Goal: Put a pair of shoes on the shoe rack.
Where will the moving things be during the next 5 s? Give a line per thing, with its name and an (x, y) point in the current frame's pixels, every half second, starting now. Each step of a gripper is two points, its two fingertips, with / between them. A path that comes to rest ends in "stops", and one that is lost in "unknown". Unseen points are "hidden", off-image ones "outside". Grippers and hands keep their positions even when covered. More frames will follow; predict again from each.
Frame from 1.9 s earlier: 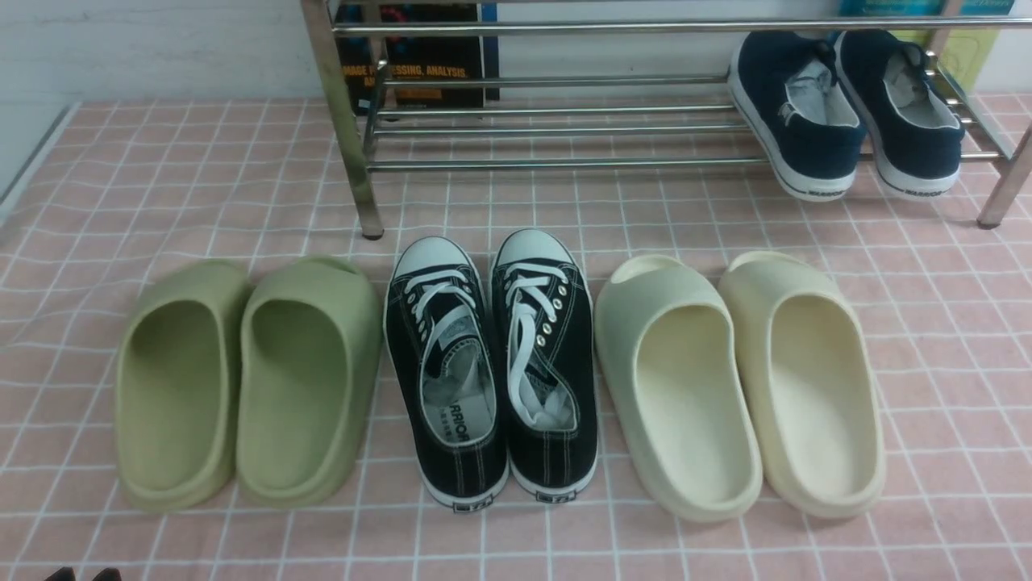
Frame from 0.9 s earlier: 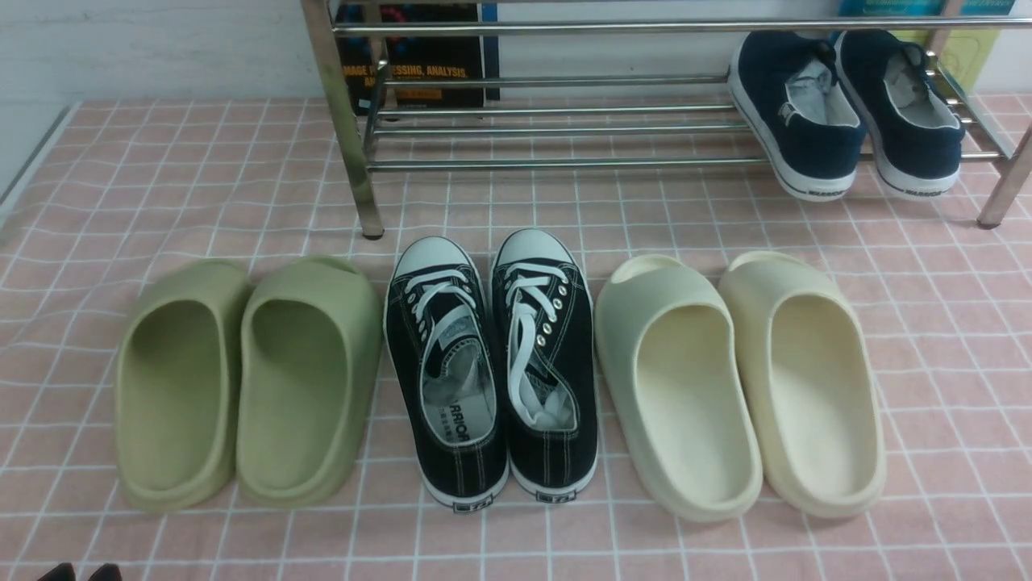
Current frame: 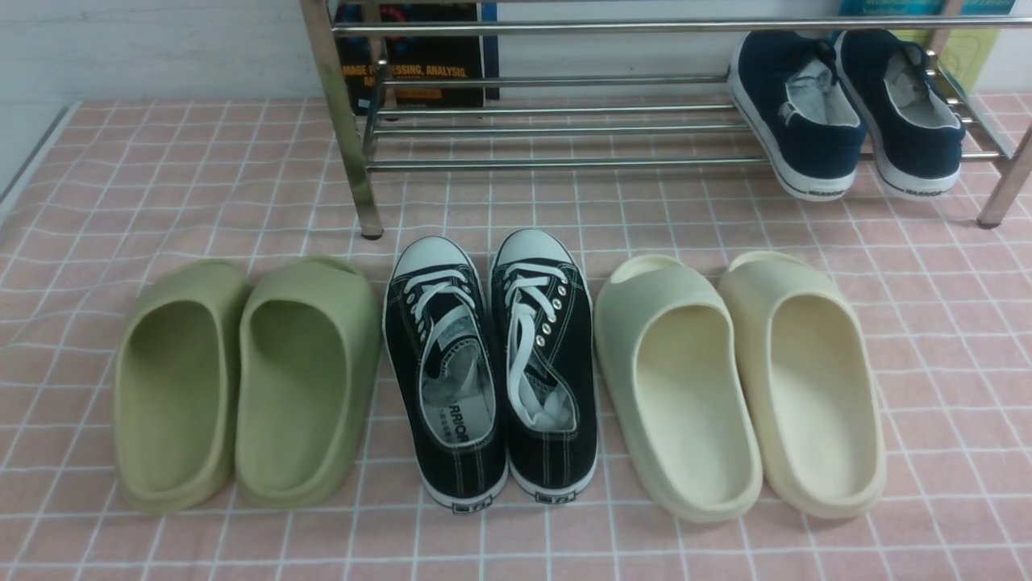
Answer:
black canvas sneaker: (445, 371) (445, 371) (445, 371) (445, 371) (441, 330) (480, 232) (514, 144) (501, 133) (500, 136) (502, 130) (510, 102)
robot's left gripper: outside (52, 302)/(53, 301) (351, 387)/(380, 386) (412, 383)/(465, 394) (421, 352)/(423, 353) (471, 192)/(473, 192) (505, 141)/(507, 141) (493, 98)/(519, 94) (473, 81)/(497, 83) (487, 238)/(488, 238) (531, 177)/(531, 177)

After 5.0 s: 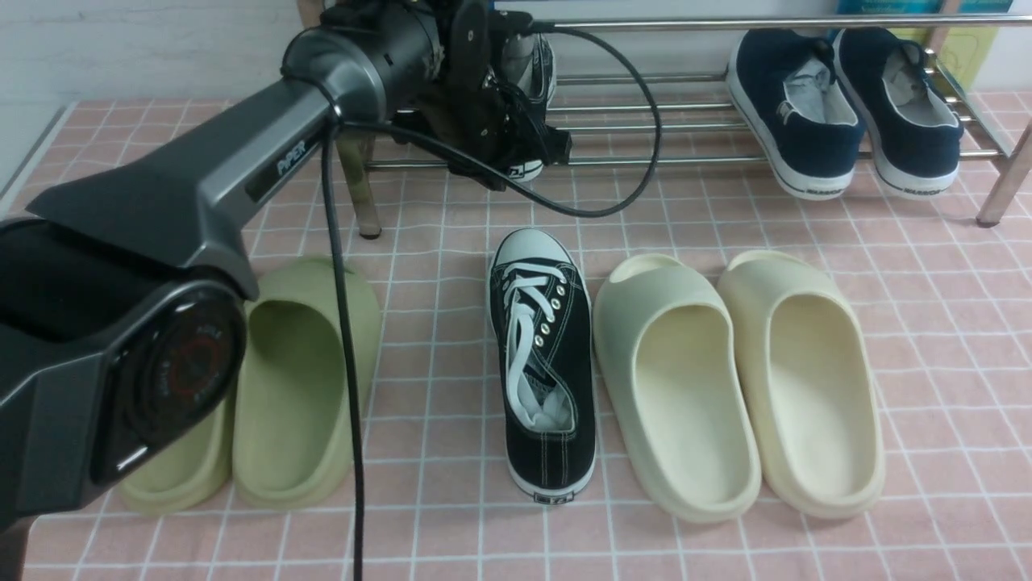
black canvas sneaker: (545, 365) (545, 365) (545, 365) (545, 365) (547, 365) (551, 317) (578, 215) (619, 159) (630, 135) (627, 125) (621, 134)
robot's left gripper: (531, 177)/(531, 177) (537, 175)/(538, 175) (545, 138)/(548, 139) (562, 332)/(570, 335) (527, 336)/(595, 361) (532, 323)/(536, 325) (588, 181)/(592, 182) (639, 136)/(643, 136) (644, 56)/(649, 55) (648, 55)/(652, 55) (649, 90)/(654, 90)

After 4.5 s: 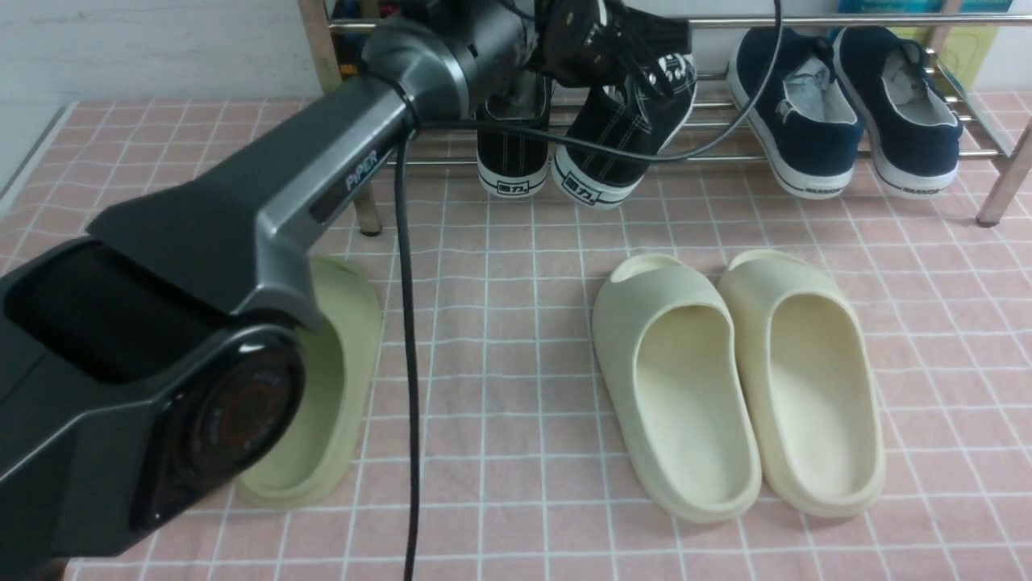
black canvas sneaker: (627, 124) (621, 134) (615, 147) (613, 164) (619, 158) (629, 144) (635, 132) (636, 125) (635, 124) (635, 122) (624, 117)
robot's left gripper: (648, 55)/(653, 55) (649, 90)/(653, 90) (609, 82)/(643, 82) (578, 87)/(603, 90) (542, 304)/(542, 305) (593, 289)/(593, 289) (653, 153)/(654, 153) (621, 199)/(623, 200) (621, 89)/(671, 93) (632, 116)/(651, 116) (613, 97)/(616, 96)

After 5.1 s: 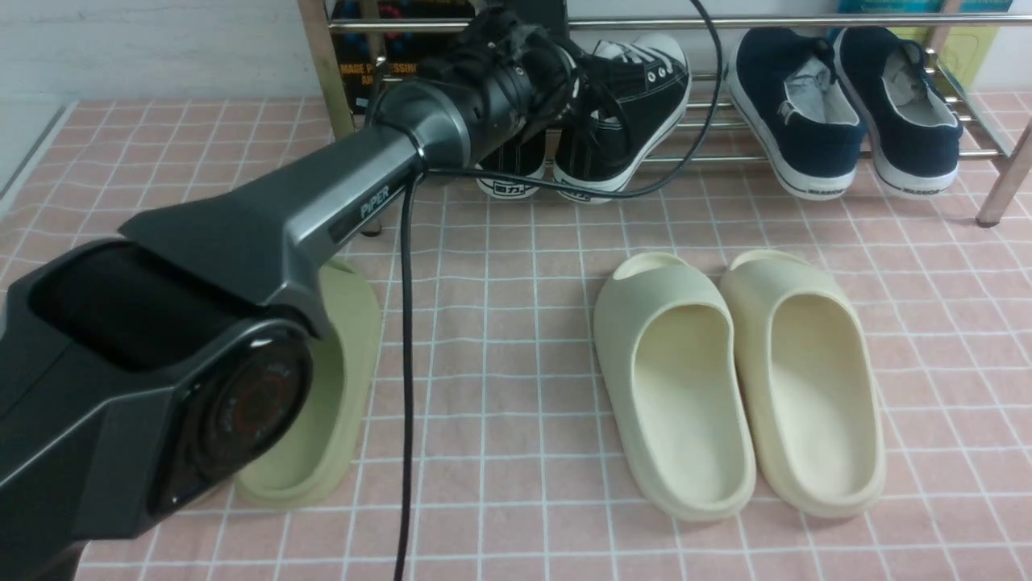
robot's left gripper: (608, 91)/(610, 91) (584, 101)/(587, 101) (575, 112)/(616, 109) (528, 163)/(531, 164) (605, 206)/(606, 206) (630, 203)/(632, 203) (475, 115)/(477, 116) (490, 180)/(492, 180) (420, 78)/(423, 79) outside outside

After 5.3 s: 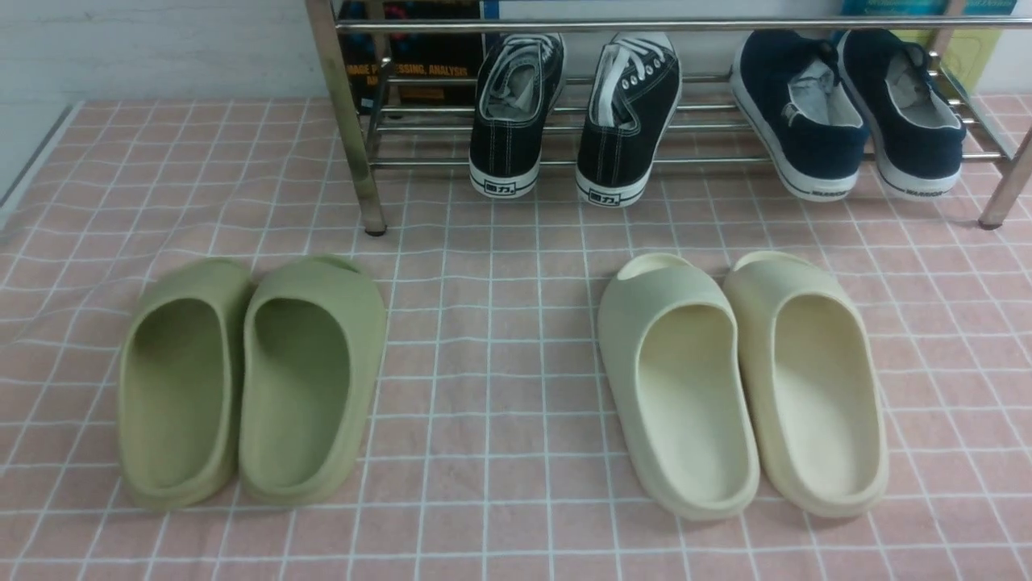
robot's left gripper: outside outside outside (25, 511)/(33, 512) (46, 561)/(54, 562) (80, 579)/(88, 579) (74, 579)/outside stops

